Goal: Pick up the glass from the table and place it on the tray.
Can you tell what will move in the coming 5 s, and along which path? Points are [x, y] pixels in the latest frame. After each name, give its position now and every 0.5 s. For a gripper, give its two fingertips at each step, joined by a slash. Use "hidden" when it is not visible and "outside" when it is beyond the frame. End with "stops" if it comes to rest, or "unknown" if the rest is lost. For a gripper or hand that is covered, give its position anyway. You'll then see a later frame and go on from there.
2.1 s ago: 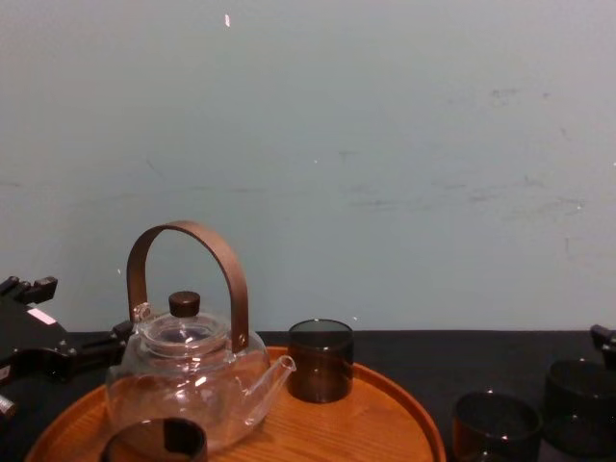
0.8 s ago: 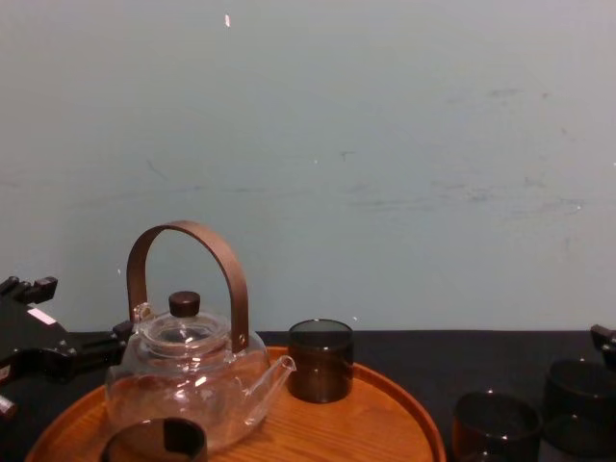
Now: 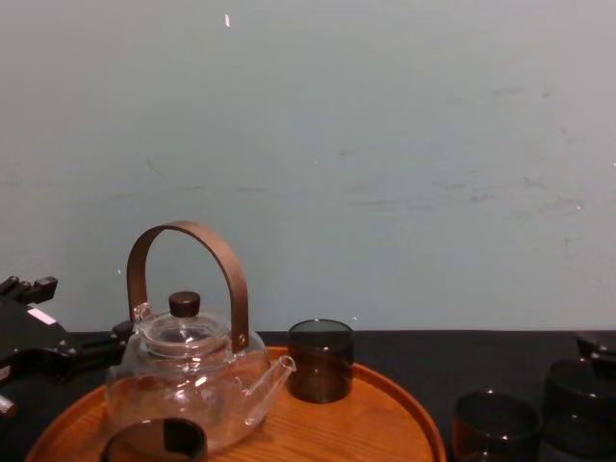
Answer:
right gripper: [582, 345]/[614, 322] [552, 375]/[614, 345] [528, 402]/[594, 367] [504, 429]/[572, 389] [480, 455]/[550, 412] [478, 450]/[548, 409] [469, 449]/[539, 409] [462, 449]/[531, 412] [458, 451]/[526, 414] stops

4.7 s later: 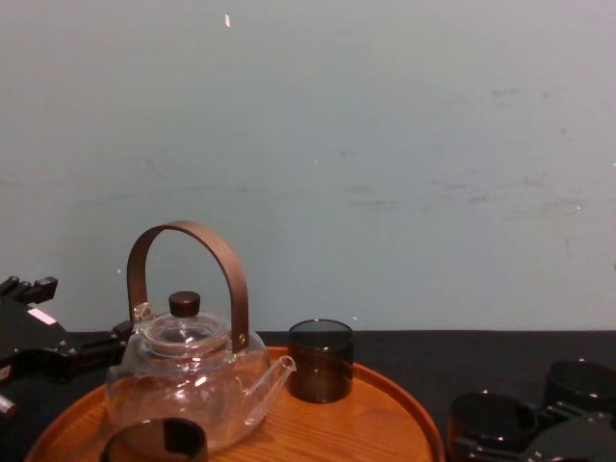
smoked glass cup: [492, 440] [493, 437] [450, 423] [407, 410] [358, 409] [309, 427] [281, 441] [264, 452] [261, 458] stops
right gripper: [459, 450]/[522, 417] [461, 447]/[523, 414] [417, 430]/[481, 396] [372, 414]/[439, 378] [322, 414]/[392, 372] [271, 439]/[345, 388] [241, 455]/[316, 409] [223, 460]/[298, 431] [219, 460]/[295, 440] [219, 460]/[295, 443] [251, 453]/[326, 425]

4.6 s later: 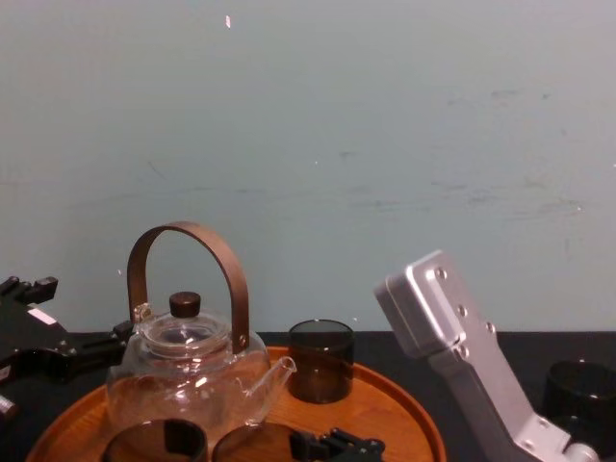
right gripper: [219, 460]/[295, 444] [258, 451]/[334, 421] [297, 440]/[372, 398] [336, 428]/[410, 375] [465, 431]/[538, 388] [564, 425]/[614, 391] [602, 407]/[614, 378] [591, 398]/[614, 372] [581, 403]/[614, 377] [557, 396]/[614, 374] [547, 398]/[612, 378]

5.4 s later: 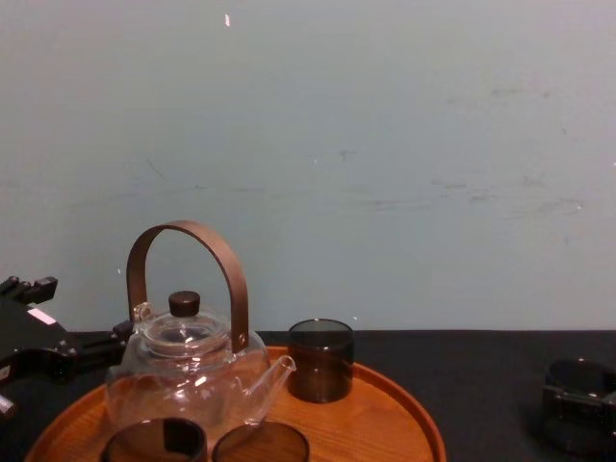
smoked glass cup: [581, 407] [579, 400] [519, 374] [453, 366] [397, 378] [376, 394] [371, 407] [367, 410] stops
right gripper: [548, 398]/[610, 380] [546, 392]/[606, 373] [485, 364]/[545, 345] [419, 361]/[477, 336] [363, 376]/[421, 347] [342, 391]/[399, 362] [337, 404]/[392, 375] [333, 407]/[389, 377] [333, 400]/[391, 368] [354, 371]/[416, 340] [405, 331]/[469, 306]

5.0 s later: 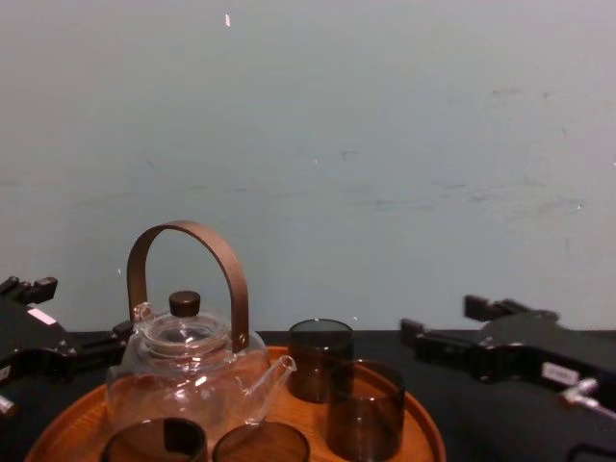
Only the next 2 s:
right gripper: [405, 331]/[469, 306] [513, 314]/[581, 297] [540, 332]/[610, 318] stops

